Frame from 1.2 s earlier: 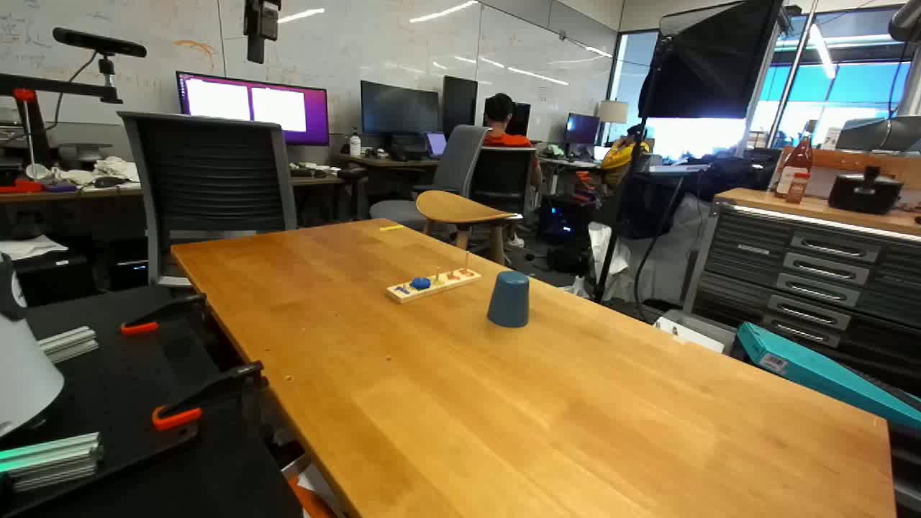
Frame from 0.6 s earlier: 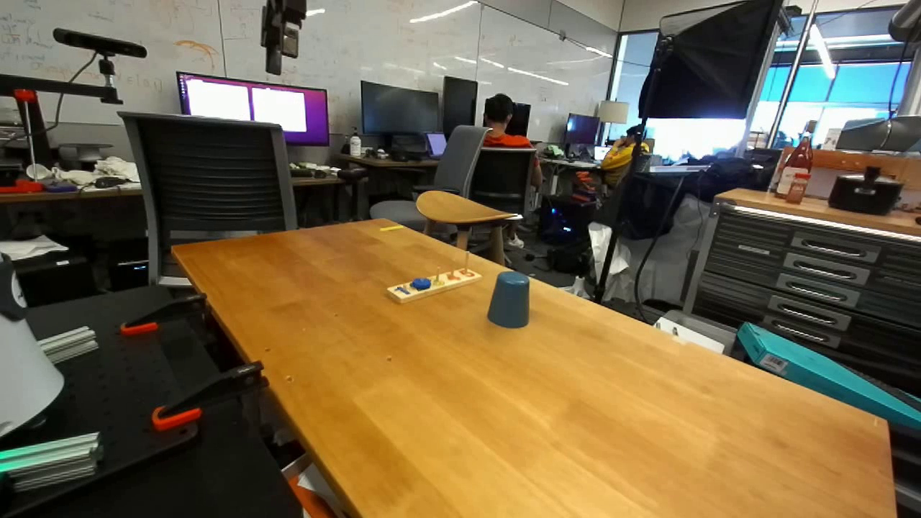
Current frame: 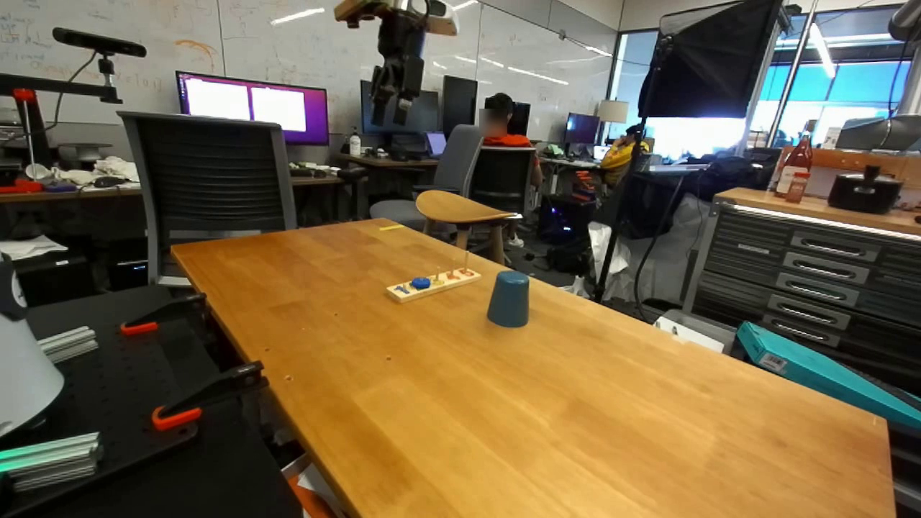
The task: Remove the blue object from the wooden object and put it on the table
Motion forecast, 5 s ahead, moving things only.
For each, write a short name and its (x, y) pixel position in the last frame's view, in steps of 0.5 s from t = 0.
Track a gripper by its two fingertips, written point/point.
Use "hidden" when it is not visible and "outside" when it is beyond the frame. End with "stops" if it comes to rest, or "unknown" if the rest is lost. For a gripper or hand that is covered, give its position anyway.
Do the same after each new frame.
gripper: (400, 125)/(379, 126) (417, 135)/(396, 135) (426, 206)/(407, 199) (422, 254)/(406, 242) (426, 272)/(411, 256) (426, 284)/(411, 268) (423, 286)/(414, 274) (426, 277)/(424, 274) (430, 268)/(429, 266) (436, 267)/(434, 265) (435, 278)/(434, 276)

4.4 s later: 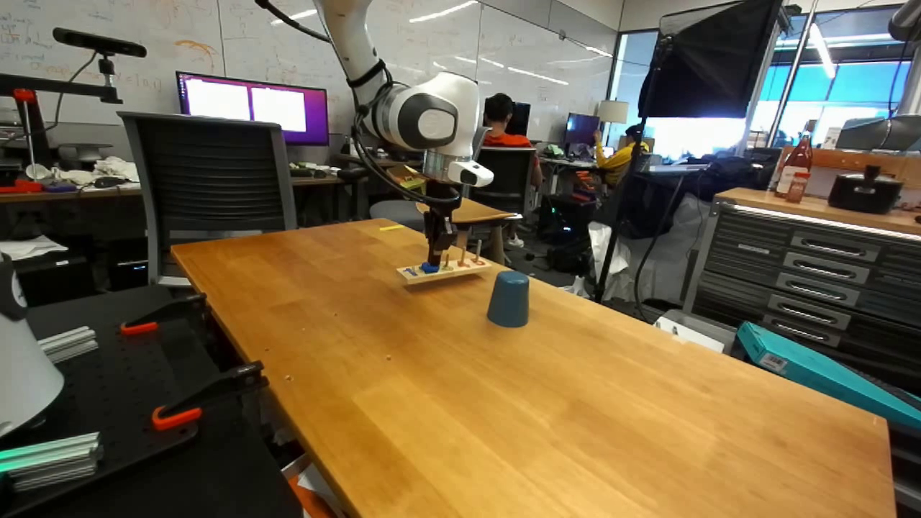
blue ring: (429, 268) (429, 276) (429, 285) (429, 285) (429, 285) (433, 286) (435, 283) (445, 273) (461, 276) (463, 289) (465, 302)
wooden peg board: (443, 269) (443, 278) (443, 286) stops
gripper: (435, 264)/(433, 263) (436, 277)/(435, 275) (436, 281)/(429, 271) (436, 282)/(422, 265) (434, 289)/(423, 276) (433, 292)/(427, 284) (434, 289)/(428, 282) (439, 273)/(432, 266) (463, 283)/(457, 276) (464, 299)/(453, 284) (458, 237)/(443, 224)

